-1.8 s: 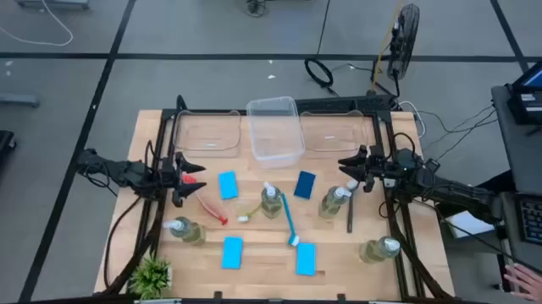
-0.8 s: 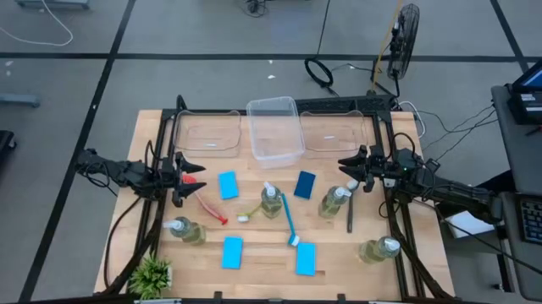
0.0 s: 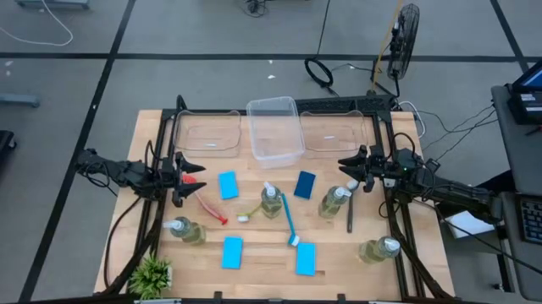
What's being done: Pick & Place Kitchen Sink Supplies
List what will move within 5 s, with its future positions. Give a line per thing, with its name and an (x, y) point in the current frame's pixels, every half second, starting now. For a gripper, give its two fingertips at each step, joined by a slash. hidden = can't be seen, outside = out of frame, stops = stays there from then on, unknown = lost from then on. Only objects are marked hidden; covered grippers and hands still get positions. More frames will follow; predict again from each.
robot's right gripper: (339, 167)/(338, 162) (339, 163)/(338, 158) (339, 163)/(338, 158) (350, 153)/(348, 147) (356, 163)/(352, 156) (362, 165)/(355, 150) (364, 163)/(358, 146) (358, 169)/(351, 153) (358, 191)/(351, 178) (349, 195)/(345, 181) (341, 196)/(335, 182)

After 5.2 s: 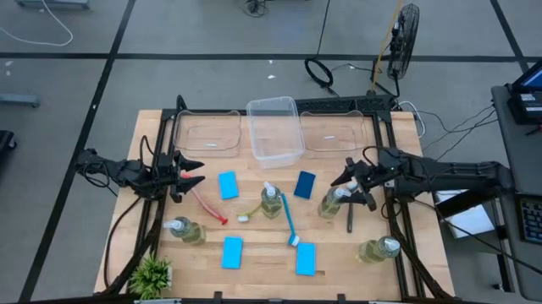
soap pump bottle: (333, 202) (333, 202) (338, 204) (340, 205) (340, 206) (340, 207) (340, 209) (337, 208) (339, 200) (338, 188) (328, 175)
robot's left gripper: (205, 165)/(205, 178) (205, 165)/(205, 178) (205, 165)/(205, 178) (205, 165)/(205, 178) (205, 165)/(205, 178) (205, 165)/(205, 178) (205, 165)/(205, 178) (205, 165)/(205, 178) (205, 165)/(205, 178) (200, 158)/(198, 170) (195, 152)/(192, 163)
robot's right gripper: (337, 201)/(331, 187) (334, 200)/(327, 187) (339, 197)/(330, 188) (340, 197)/(330, 187) (340, 197)/(330, 187) (339, 196)/(330, 187) (337, 194)/(332, 188) (337, 190)/(334, 186) (350, 174)/(346, 170) (359, 163)/(355, 158) (341, 156)/(338, 150)

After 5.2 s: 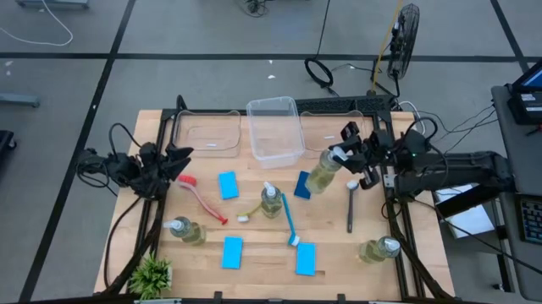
soap pump bottle: (324, 171) (318, 162) (312, 154) (306, 145) (306, 141) (305, 143) (301, 144) (298, 145) (295, 147) stops
robot's left gripper: (194, 149)/(191, 159) (199, 139)/(201, 151) (230, 122)/(237, 136) (276, 125)/(279, 141) (294, 133)/(295, 149) (293, 128)/(295, 147) (300, 133)/(302, 151) (304, 128)/(306, 146) (304, 130)/(306, 147) (304, 134)/(306, 145) (301, 131)/(304, 143)
robot's right gripper: (333, 154)/(331, 147) (320, 141)/(318, 135) (312, 132)/(310, 126) (309, 127)/(308, 120) (307, 123)/(307, 117) (304, 124)/(303, 118) (301, 124)/(301, 118) (299, 125)/(298, 119) (296, 126)/(294, 120) stops

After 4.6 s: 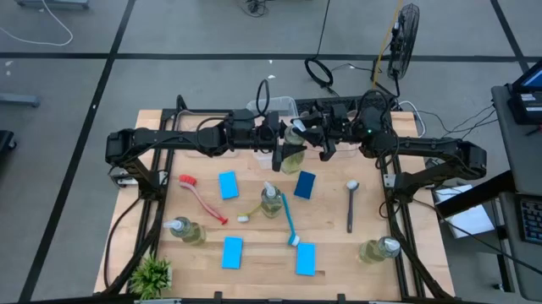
soap pump bottle: (293, 149) (292, 144) (285, 125) (279, 118) (274, 112) (269, 106) (268, 108) (269, 109) (269, 111) stops
robot's left gripper: (304, 134)/(306, 145) (300, 128)/(304, 140) (291, 110)/(296, 121) (273, 83)/(283, 91) (273, 86)/(284, 92) (269, 89)/(280, 95) (269, 92)/(279, 97) (267, 93)/(278, 99) stops
robot's right gripper: (294, 129)/(292, 123) (293, 127)/(291, 117) (303, 133)/(301, 120) (310, 140)/(309, 128) stops

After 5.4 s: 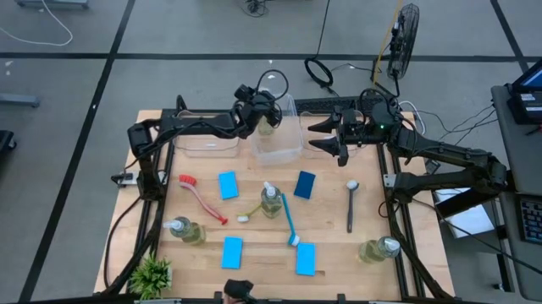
soap pump bottle: (266, 113) (262, 114) (261, 114) (259, 114) (258, 114) stops
robot's left gripper: (258, 87)/(272, 99) (260, 89)/(272, 101) (260, 90)/(272, 103) (258, 89)/(270, 101) (254, 88)/(268, 101) (256, 89)/(269, 103) (256, 87)/(269, 102) (254, 83)/(265, 97) (240, 83)/(260, 96) (229, 106)/(255, 120) (222, 131)/(249, 148)

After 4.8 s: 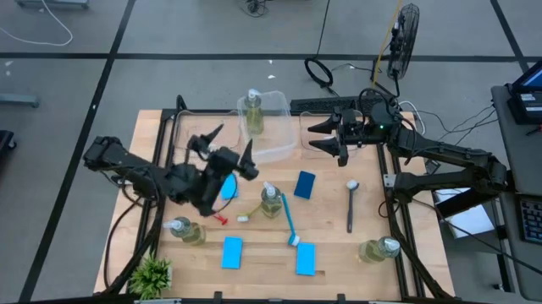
robot's left gripper: (224, 123)/(251, 138) (210, 143)/(236, 164) (194, 163)/(214, 192) (186, 182)/(201, 216) (189, 197)/(202, 230) (190, 202)/(202, 235) (180, 216)/(186, 252) (171, 228)/(172, 265) (181, 233)/(181, 268) (191, 210)/(193, 238) (181, 213)/(182, 240)

